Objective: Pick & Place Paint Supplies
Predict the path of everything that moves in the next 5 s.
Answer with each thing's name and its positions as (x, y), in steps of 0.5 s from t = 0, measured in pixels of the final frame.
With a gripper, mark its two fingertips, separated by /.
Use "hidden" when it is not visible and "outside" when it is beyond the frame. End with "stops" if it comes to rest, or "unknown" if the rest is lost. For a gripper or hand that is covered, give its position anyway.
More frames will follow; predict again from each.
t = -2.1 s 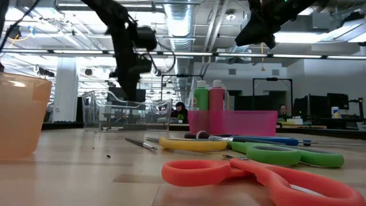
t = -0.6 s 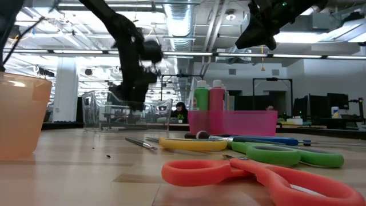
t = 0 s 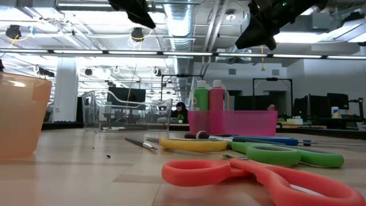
thin black paintbrush with silver ferrule: (141, 144) (141, 144) (141, 144) (137, 143) (135, 128) (134, 67) (134, 7) hidden hidden hidden (130, 111)
robot's left gripper: (154, 28)/(146, 18) (153, 95)/(128, 90) (145, 143)/(117, 144) (137, 150)/(129, 151) (131, 148)/(130, 148) (140, 63)/(140, 63) outside outside outside (134, 79)/(135, 79) (132, 112)/(133, 112)
robot's right gripper: (236, 46)/(237, 48) (236, 46)/(237, 49) (240, 51)/(241, 53) stops

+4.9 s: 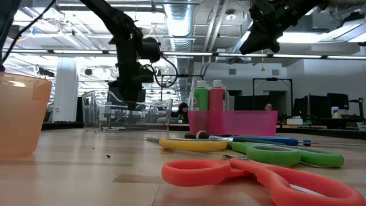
thin black paintbrush with silver ferrule: (130, 108) (130, 113) (128, 127) stops
robot's left gripper: (133, 110)/(133, 110) (131, 114)/(133, 114) (135, 99)/(142, 98) outside outside outside outside (241, 11)/(241, 11) (241, 17)/(241, 17) (237, 26)/(237, 26) (222, 55)/(222, 53)
robot's right gripper: (240, 51)/(241, 54) (240, 52)/(241, 54) (240, 52)/(241, 54) (240, 52)/(241, 54) (240, 49)/(241, 52) (234, 12)/(234, 16) outside (282, 46)/(282, 47) (302, 27)/(302, 27) (304, 39)/(304, 39) (303, 40)/(303, 40)

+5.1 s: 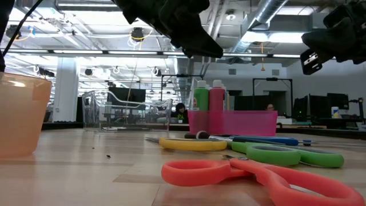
robot's left gripper: (222, 55)/(222, 53) (217, 61)/(217, 56) (217, 60)/(218, 55) (217, 60)/(218, 55) (217, 60)/(218, 55) (217, 60)/(218, 55) (218, 61)/(218, 57) (210, 73)/(211, 70) (200, 97)/(200, 97) (217, 85)/(217, 85) (226, 88)/(224, 82)
robot's right gripper: (303, 40)/(303, 40) (303, 40)/(303, 40) (303, 40)/(303, 40) (298, 45)/(298, 45) (291, 51)/(291, 51) (288, 53)/(288, 53) stops

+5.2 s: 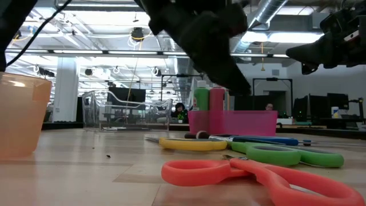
large blue-handled round brush: (239, 139) (237, 139) (236, 139) (234, 139) (232, 139) (229, 109) hidden hidden hidden hidden hidden
green scissors: (280, 153) (280, 153) (279, 153) (276, 150) (273, 150) stops
orange scissors: (259, 177) (259, 177) (260, 177) (258, 179) (254, 179) (249, 178) (246, 177) stops
robot's left gripper: (249, 95)/(249, 90) (248, 141)/(245, 140) (242, 132)/(240, 131) (231, 142)/(227, 142) (226, 144)/(225, 144) (224, 138)/(224, 137) (229, 1)/outside outside outside outside outside

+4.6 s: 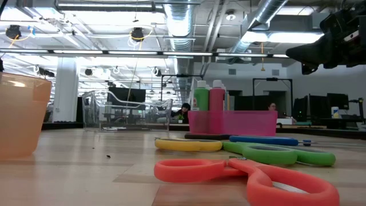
large blue-handled round brush: hidden hidden hidden (141, 64) (140, 96) (132, 109) (126, 117) (124, 120) (121, 126) stops
robot's left gripper: outside outside outside (140, 55)/(142, 55) (138, 98)/(140, 98) (128, 107)/(130, 107) (124, 118)/(127, 118) (123, 121)/(126, 121) (125, 120)/(129, 120) (136, 106)/(146, 102) (156, 22)/(158, 4)

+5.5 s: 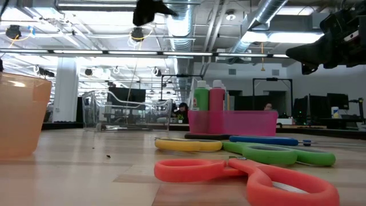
red and black scissors: (212, 137) (212, 137) (212, 137) (212, 137) (212, 137) (212, 114) (209, 49) hidden hidden hidden hidden
robot's left gripper: (178, 16)/outside (187, 90)/(197, 81) (191, 121)/(200, 118) (193, 126)/(201, 126) (191, 141)/(197, 143) (191, 143)/(192, 143) (195, 73)/(196, 72) outside outside outside outside

